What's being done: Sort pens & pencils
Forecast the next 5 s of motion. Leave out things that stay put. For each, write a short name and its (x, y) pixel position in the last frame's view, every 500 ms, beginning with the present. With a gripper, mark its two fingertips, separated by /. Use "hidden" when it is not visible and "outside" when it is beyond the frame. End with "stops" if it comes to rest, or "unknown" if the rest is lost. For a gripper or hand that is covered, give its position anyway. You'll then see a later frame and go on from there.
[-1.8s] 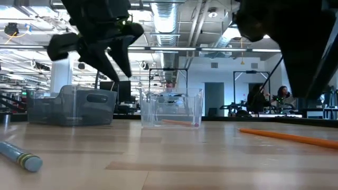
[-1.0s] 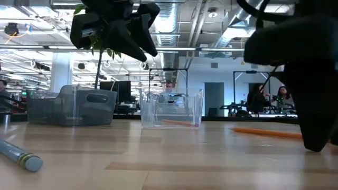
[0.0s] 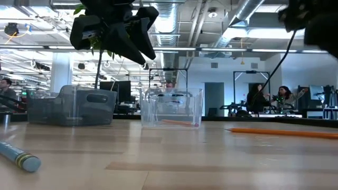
orange pencil: (288, 133) (288, 133) (288, 133) (288, 133) (288, 133) (288, 133) (288, 133) (288, 133) (280, 134) (244, 133) (203, 131)
robot's left gripper: (154, 58)/(145, 63) (151, 61)/(142, 66) (153, 65)/(146, 68) (157, 63)/(152, 65) (164, 56)/(160, 57) (162, 58)/(158, 59) (161, 59)/(157, 59) (162, 58)/(158, 58) (161, 57)/(157, 56) (160, 88)/(153, 90) (156, 105)/(150, 107)
robot's right gripper: outside outside (322, 89)/(330, 83) outside outside outside outside outside outside (291, 141)/(290, 141) (251, 147)/(251, 147)

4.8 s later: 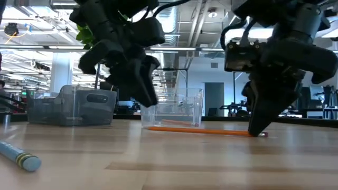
orange pencil: (205, 131) (200, 131) (195, 131) (194, 131) (192, 131) (191, 131) (191, 131) (191, 131) (184, 116) (167, 88) (167, 76)
robot's left gripper: (157, 104)/(151, 106) (155, 106)/(149, 107) (154, 107)/(144, 108) (150, 109)/(140, 108) (147, 119)/(137, 120) (146, 133)/(137, 137) (144, 135)/(143, 136) (143, 134)/(143, 134) (136, 109)/(136, 109) (131, 78)/(131, 78) (136, 61)/(135, 61)
robot's right gripper: (259, 146)/(258, 146) (249, 147)/(249, 147) (248, 147)/(248, 147) (246, 146)/(245, 146) (244, 146)/(243, 145) (243, 146)/(243, 145) (243, 146)/(242, 145) (239, 137)/(237, 136) (245, 134)/(241, 132) (283, 109)/(279, 103) (292, 112)/(294, 107)

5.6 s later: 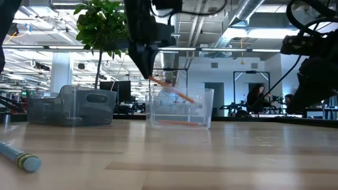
orange pencil: (174, 91) (174, 108) (171, 110) (171, 111) (172, 111) (174, 110) (176, 112) (178, 113) stops
clear plastic bin: (180, 108) (183, 108) (183, 108) (183, 108) (183, 108) (183, 108) (185, 109) (187, 109) stops
orange pencil: (181, 123) (183, 123) (183, 123) (183, 123) (183, 123) (183, 123) (186, 123) (188, 123) (191, 123) stops
robot's left gripper: (148, 78)/(148, 78) (152, 92)/(149, 93) (156, 90)/(154, 91) (140, 95)/(138, 95) (137, 108)/(135, 109) (140, 101)/(138, 102) (138, 99)/(137, 100) (148, 103)/(146, 103) (153, 97)/(151, 98) (134, 68)/(133, 69) (118, 31)/(117, 30)
robot's right gripper: (287, 112)/(289, 107) (286, 112)/(288, 108) (282, 112)/(286, 108) (283, 112)/(285, 108) (282, 112)/(285, 108) (282, 112)/(285, 108) (281, 112)/(284, 108) (281, 112)/(284, 108) (281, 112)/(284, 108) (275, 108)/(278, 105) (234, 59)/(234, 65)

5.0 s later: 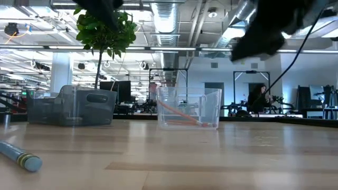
blue-grey pencil: (8, 151) (8, 151) (8, 151) (8, 151) (8, 151) (8, 151) (22, 146) (33, 142) (34, 142) (37, 141) (43, 141)
robot's left gripper: (118, 31)/(117, 30) (64, 31)/(60, 29) outside outside outside outside outside outside outside stops
robot's right gripper: (234, 59)/(234, 65) (176, 22)/(178, 34) outside/(101, 18) outside/(57, 77) outside/(58, 76) (6, 154)/(68, 147) (62, 163)/(99, 154) (101, 170)/(126, 157) (92, 174)/(118, 158) (110, 174)/(122, 168) (126, 175)/(129, 174)

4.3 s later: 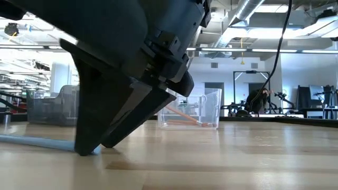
blue-grey pencil: (35, 141) (41, 141) (46, 141) (48, 141) (44, 143) (36, 144) (25, 145) (19, 145) (15, 145) stops
robot's left gripper: outside outside outside outside outside outside outside outside outside (29, 114)/outside outside
robot's right gripper: (99, 173)/(122, 162) (123, 173)/(126, 171) (135, 181)/(137, 180) outside outside (117, 189)/(121, 188) (106, 185)/(109, 184) (92, 183)/(95, 183) stops

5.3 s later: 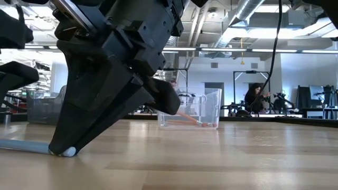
blue-grey pencil: (12, 145) (4, 146) (2, 145) (2, 145) (31, 112) (83, 70) (136, 64) (167, 69) (172, 108) (172, 92) (166, 97)
robot's left gripper: outside outside outside outside outside (62, 63)/(62, 63) (122, 63)/(122, 63) (143, 63)/(143, 63) (142, 88)/(142, 88) (145, 78)/(145, 78) (141, 77)/(141, 77)
robot's right gripper: (88, 185)/(91, 185) (69, 186)/(73, 186) (63, 185)/(67, 185) (54, 175)/(64, 175) (150, 109)/(154, 108) (236, 83)/(238, 80) (261, 107)/(263, 105) (270, 131)/(273, 130) (267, 129)/(269, 128) stops

